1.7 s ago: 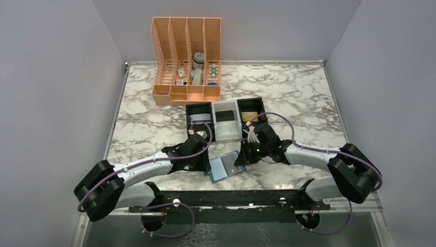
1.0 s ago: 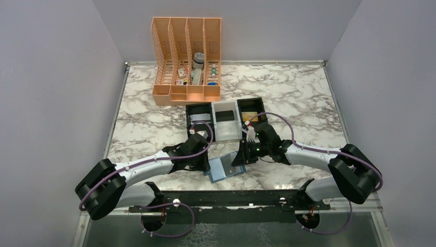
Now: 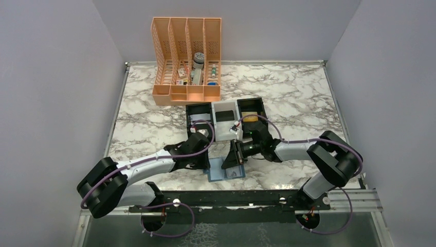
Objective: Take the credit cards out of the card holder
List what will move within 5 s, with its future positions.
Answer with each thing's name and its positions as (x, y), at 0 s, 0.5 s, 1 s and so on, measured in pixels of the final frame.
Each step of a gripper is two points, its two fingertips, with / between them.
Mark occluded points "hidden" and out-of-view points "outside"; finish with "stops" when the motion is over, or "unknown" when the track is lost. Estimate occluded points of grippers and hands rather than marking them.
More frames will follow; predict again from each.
black credit card: (225, 164) (218, 168) stops
robot's left gripper: (207, 166)/(210, 166) (207, 164)/(210, 164) (200, 161)/(206, 161) (206, 161)/(216, 162) (209, 166)/(214, 167) (203, 166)/(209, 167) (214, 158)/(220, 159) (211, 169)/(217, 170) stops
robot's right gripper: (222, 167)/(223, 167) (217, 163)/(219, 163) (219, 158)/(222, 158) (222, 163)/(225, 164) (224, 166)/(226, 166) (223, 165)/(226, 166) (223, 160)/(226, 160) (226, 156)/(229, 156) (224, 165)/(226, 165) stops

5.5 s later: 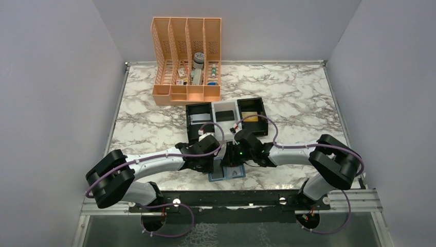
black credit card: (217, 169) (218, 169) (218, 169) (219, 169) (220, 168) (221, 168) (222, 167) (224, 167) (227, 167) stops
robot's left gripper: (210, 170)/(213, 170) (211, 170)/(213, 170) (211, 170)/(213, 170) (211, 170)/(213, 170) (211, 170)/(213, 170) (211, 170)/(213, 170) (213, 169)/(215, 169) (213, 169)/(215, 169) (211, 167)/(219, 168) (219, 164)/(219, 164) (218, 167)/(218, 167)
robot's right gripper: (222, 163)/(225, 162) (221, 164)/(222, 164) (223, 164)/(224, 164) (224, 163)/(225, 163) (224, 166)/(227, 166) (223, 167)/(223, 167) (227, 163)/(228, 163) (230, 162)/(231, 162) stops

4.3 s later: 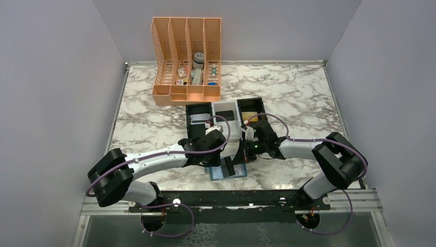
black credit card: (228, 166) (228, 166) (229, 166) (229, 166) (230, 166) (231, 165) (231, 152) (231, 136) (232, 121) hidden hidden
robot's left gripper: (219, 163)/(220, 163) (218, 167)/(218, 167) (218, 167)/(218, 167) (218, 167)/(218, 167) (218, 167)/(218, 167) (218, 167)/(218, 167) (214, 165)/(217, 166) (188, 142)/(206, 142) (161, 133)/(182, 131) (157, 132)/(179, 130) (156, 132)/(177, 129)
robot's right gripper: (232, 163)/(233, 163) (232, 163)/(232, 163) (230, 166)/(232, 166) (232, 165)/(233, 165) (228, 166)/(230, 166) (229, 165)/(230, 165) (236, 155)/(237, 155) (248, 135)/(249, 135) (235, 122)/(236, 121) (227, 112)/(228, 111) (225, 113)/(225, 112)

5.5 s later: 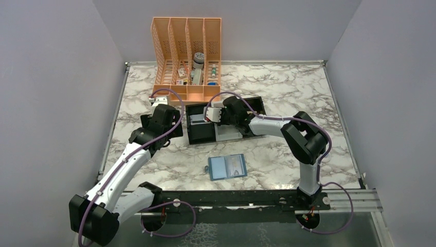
robot's left gripper: (154, 131)/(176, 128) (154, 132)/(176, 129) (155, 132)/(176, 129) (165, 129)/(186, 128) (211, 145)/(223, 146) (224, 164)/(234, 165) (225, 168)/(232, 167) stops
robot's right gripper: (224, 115)/(224, 111) (224, 120)/(225, 112) (222, 117)/(226, 106) (228, 122)/(245, 112) (238, 154)/(247, 154) (240, 156)/(244, 157) (239, 164)/(242, 165) stops

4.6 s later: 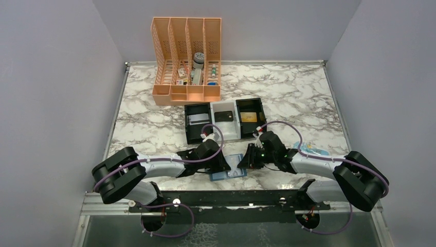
silver credit card: (234, 166) (233, 166) (232, 166) (231, 167) (229, 167) (229, 167) (229, 167) (227, 167) (224, 167) (221, 164) (218, 154)
robot's left gripper: (228, 169)/(231, 168) (227, 170)/(230, 169) (227, 170)/(228, 170) (224, 169)/(224, 169) (223, 170)/(223, 170) (222, 169)/(226, 168) (224, 169)/(227, 167) (225, 168)/(225, 167) (221, 168)/(221, 168) (221, 167)/(221, 167) (217, 158)/(217, 158)
robot's right gripper: (238, 166)/(241, 166) (238, 166)/(240, 166) (237, 166)/(240, 166) (238, 165)/(240, 166) (232, 162)/(234, 162) (231, 164)/(235, 164) (231, 165)/(234, 165) (232, 163)/(235, 163) (233, 163)/(236, 163) (226, 165)/(231, 165) (234, 143)/(245, 140)

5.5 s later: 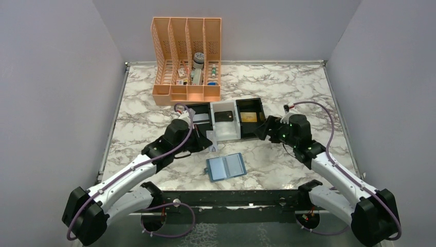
silver credit card: (213, 141) (219, 139) (223, 138) (225, 141) (227, 143) (228, 142) (229, 140) (233, 129) (213, 128) hidden hidden
robot's left gripper: (212, 143)/(212, 143) (218, 140)/(218, 140) (221, 138)/(222, 138) (226, 143)/(226, 143) (227, 143)/(227, 143) (226, 142)/(226, 142) (218, 140)/(228, 142) (182, 130)/(203, 129) (147, 131)/(168, 125) (136, 128)/(158, 120) (133, 129)/(155, 119)
robot's right gripper: (254, 131)/(266, 132) (243, 136)/(247, 133) (239, 140)/(240, 138) (232, 141)/(232, 140) (229, 139)/(229, 139) (230, 141)/(230, 141) (232, 140)/(232, 139) (235, 131)/(236, 130) (216, 130)/(216, 129) (198, 121)/(198, 120) (197, 119)/(197, 118)

